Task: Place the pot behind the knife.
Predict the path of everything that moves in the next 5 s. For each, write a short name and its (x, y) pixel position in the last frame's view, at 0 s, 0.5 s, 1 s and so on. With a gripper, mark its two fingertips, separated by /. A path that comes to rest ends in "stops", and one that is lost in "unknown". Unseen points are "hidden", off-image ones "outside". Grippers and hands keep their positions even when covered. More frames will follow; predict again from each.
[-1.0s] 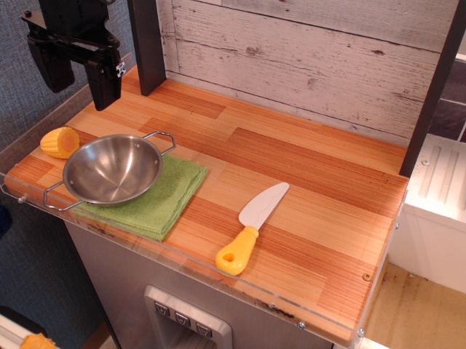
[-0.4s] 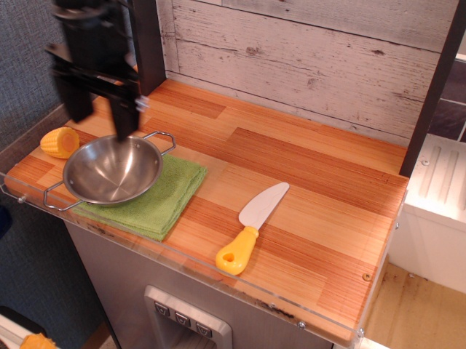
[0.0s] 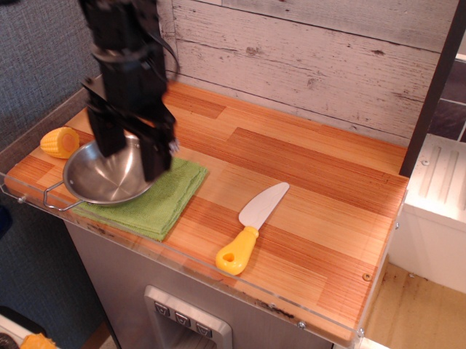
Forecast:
steel two-handled pot: (113, 169) (113, 169) (113, 169) (109, 170) (106, 174) (157, 138) (243, 133) (292, 145) (293, 148) (297, 151) (297, 151)
black robot gripper: (114, 152)/(155, 177) (118, 182)/(158, 208) (126, 193)/(156, 214) (127, 191)/(142, 203) (122, 180)/(134, 190) (173, 141)/(184, 152) (256, 135)/(267, 147) (300, 151)/(311, 164) (301, 163)/(312, 178) (286, 143)/(314, 171) (186, 76)/(232, 108)

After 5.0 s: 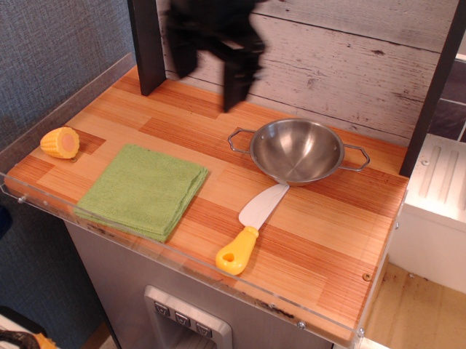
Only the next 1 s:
black robot gripper: (186, 76)/(232, 108) (142, 119)/(186, 146) (121, 137)/(166, 164)

